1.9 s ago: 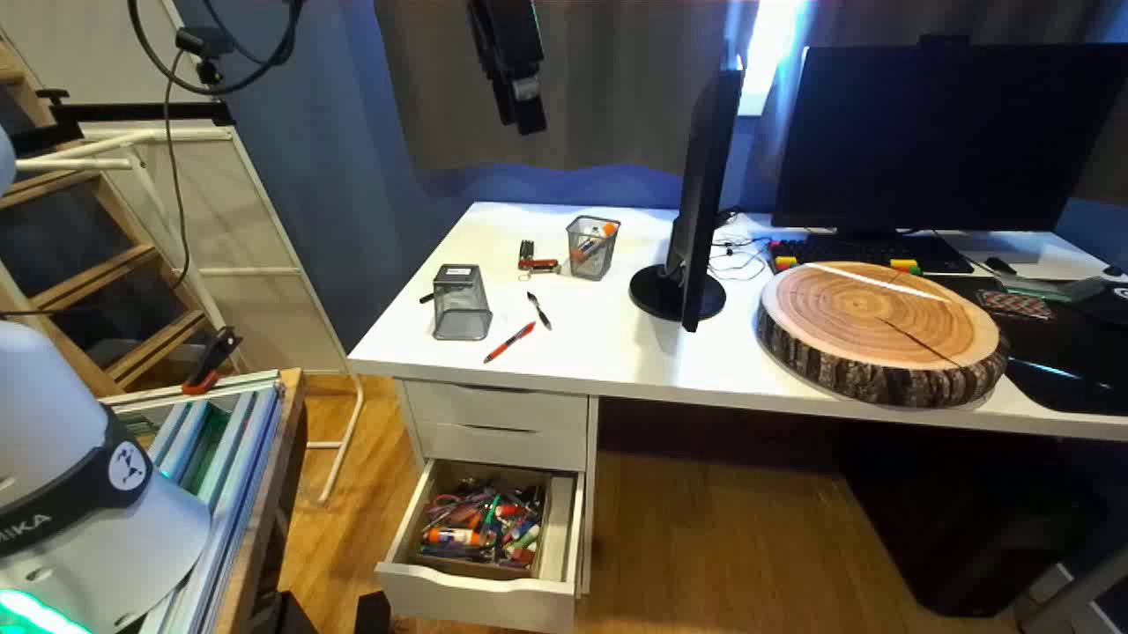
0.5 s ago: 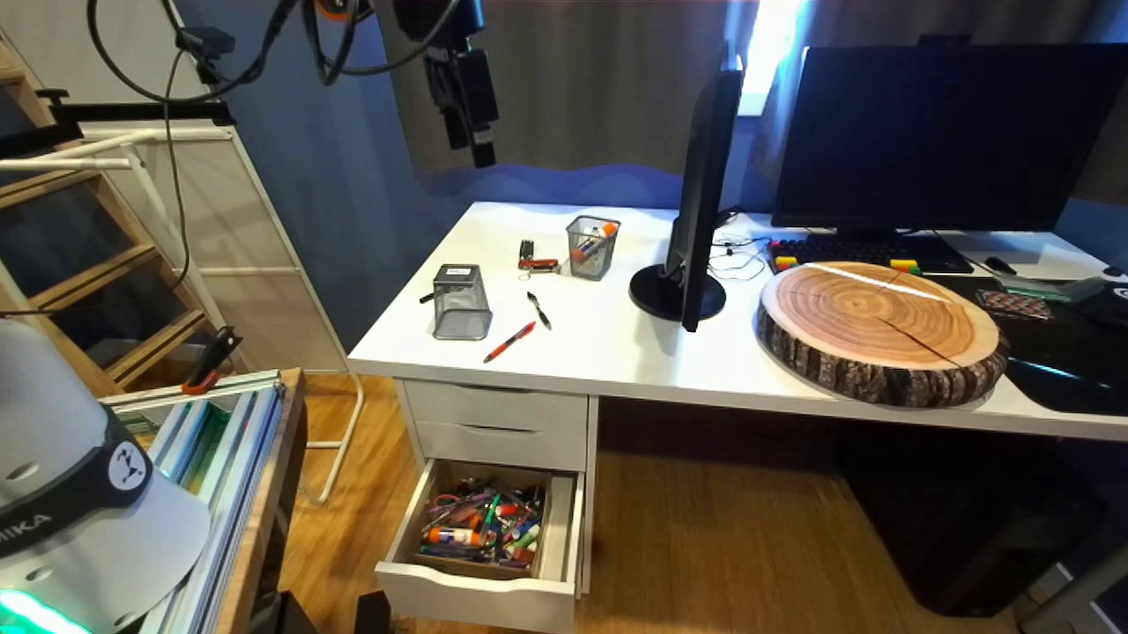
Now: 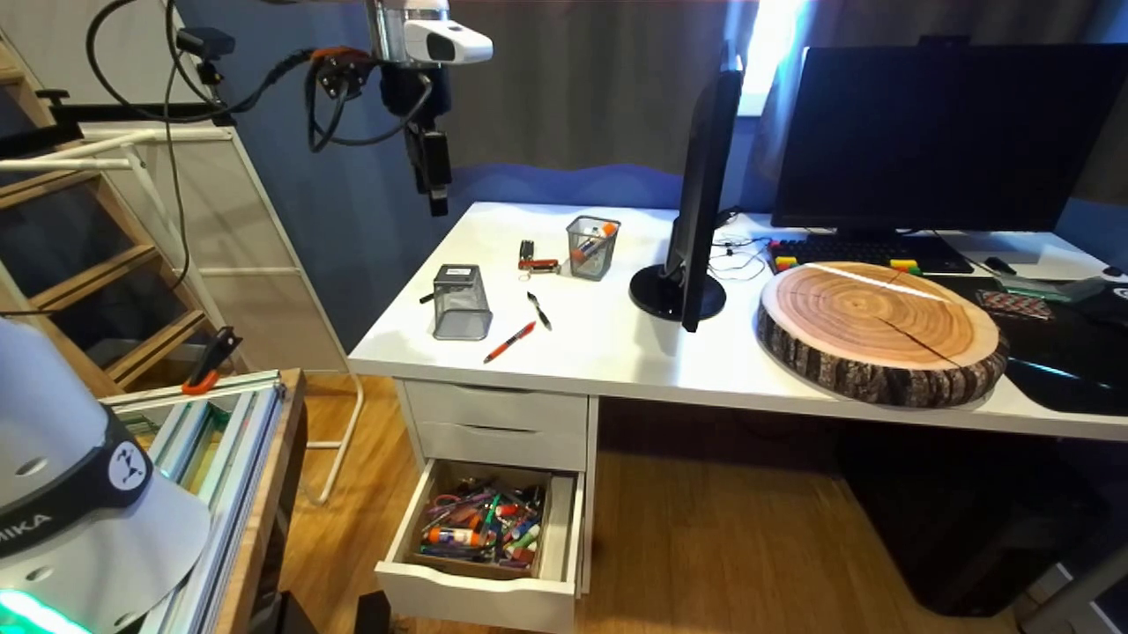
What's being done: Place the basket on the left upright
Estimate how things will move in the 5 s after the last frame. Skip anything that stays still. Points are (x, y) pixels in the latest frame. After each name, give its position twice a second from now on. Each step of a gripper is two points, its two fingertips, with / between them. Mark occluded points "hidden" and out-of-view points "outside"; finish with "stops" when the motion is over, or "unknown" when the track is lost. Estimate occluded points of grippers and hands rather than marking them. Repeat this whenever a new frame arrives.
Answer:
gray mesh basket: (460, 303) (460, 303) (460, 303) (460, 303) (460, 303) (459, 303) (456, 304) (454, 291) (453, 268) (471, 277) (486, 288)
gripper: (442, 214)/(429, 193) (461, 247)/(462, 224) (458, 246)/(459, 223) (467, 264)/(469, 239) (474, 276)/(474, 248) (475, 293)/(473, 264) (466, 296)/(465, 272) (463, 282)/(464, 259) (455, 248)/(458, 232) (461, 253)/(469, 240) (478, 269)/(485, 255)

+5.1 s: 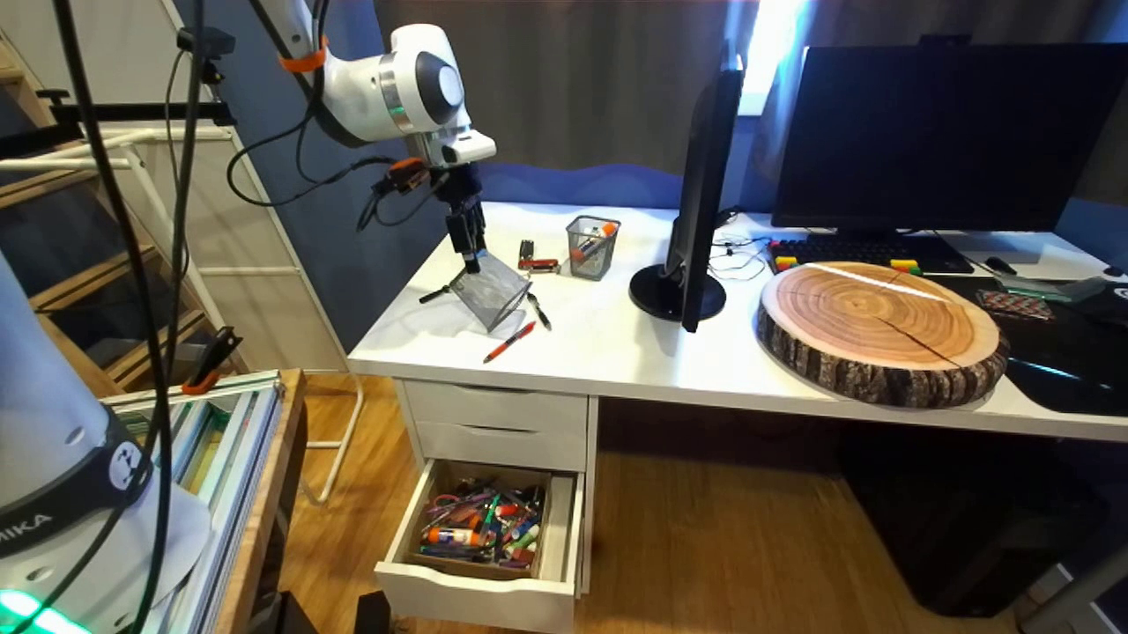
gray mesh basket: (490, 291) (450, 297) (448, 298) (446, 299) (444, 299) (443, 299) (441, 296) (449, 291) (463, 281) (481, 265) (481, 261)
gripper: (476, 270)/(484, 256) (468, 268)/(478, 251) (478, 279)/(495, 261) (460, 298)/(482, 276) (440, 308)/(465, 286) (430, 316)/(448, 302) (443, 306)/(445, 303) (460, 296)/(461, 294) (468, 278)/(469, 276) (493, 257)/(492, 255) (490, 251)/(489, 249)

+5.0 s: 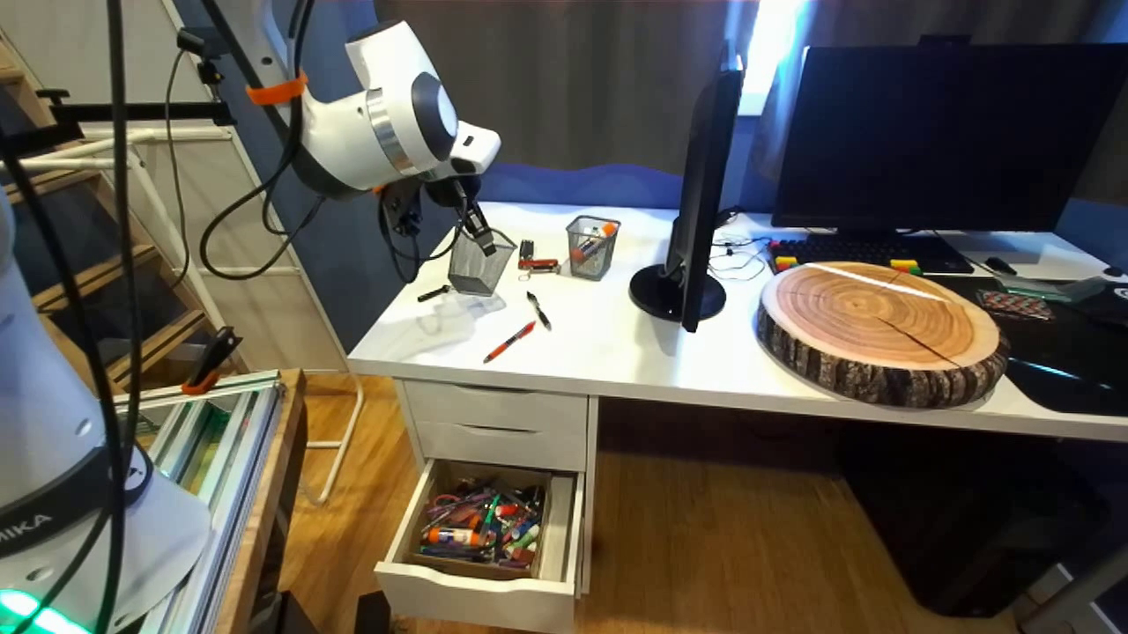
gray mesh basket: (481, 261) (471, 277) (466, 281) (462, 283) stops
gripper: (490, 251)/(489, 249) (483, 266)/(481, 263) (486, 270)/(471, 253) (486, 262)/(467, 234) (498, 265)/(483, 237) (493, 281)/(469, 257) (519, 295)/(485, 275) (530, 313)/(496, 292) (549, 323)/(514, 302) (541, 332)/(516, 317) (534, 331)/(527, 328)

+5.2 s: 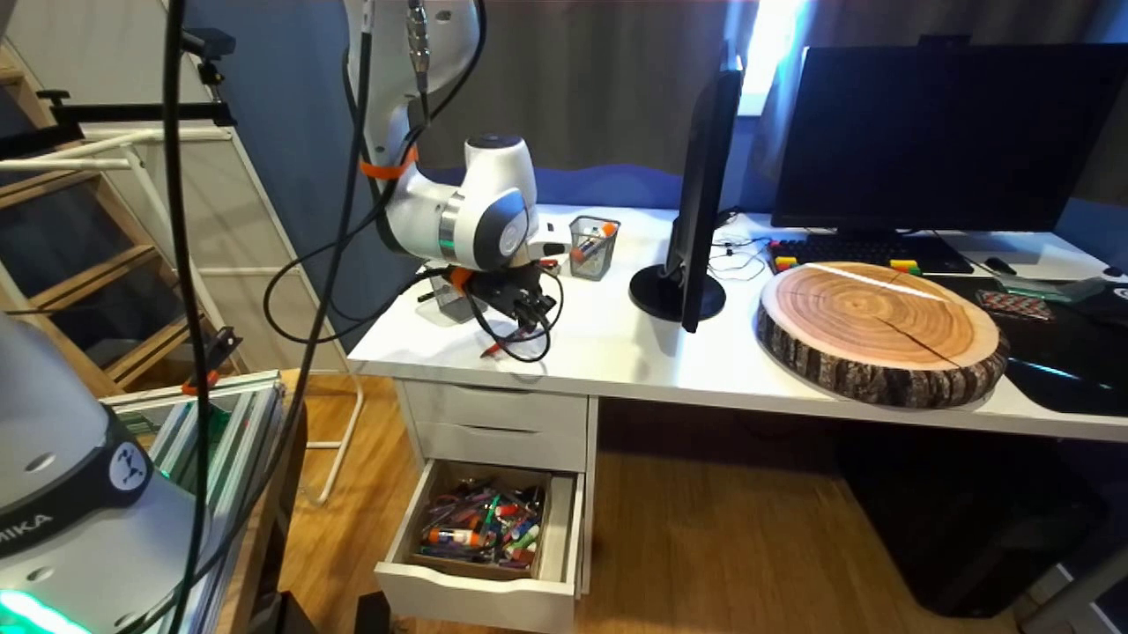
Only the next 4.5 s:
red pen: (508, 340) (491, 295) (471, 249) (456, 242) (451, 251) (448, 263) (450, 277) (453, 284) stops
gripper: (531, 327)/(524, 324) (515, 275)/(508, 271) (499, 231)/(491, 227) (460, 199)/(451, 195) (463, 192)/(455, 189) (479, 210)/(470, 207) (481, 224)/(471, 221) (493, 227)/(460, 218) (499, 220)/(456, 202) (486, 219)/(446, 199)

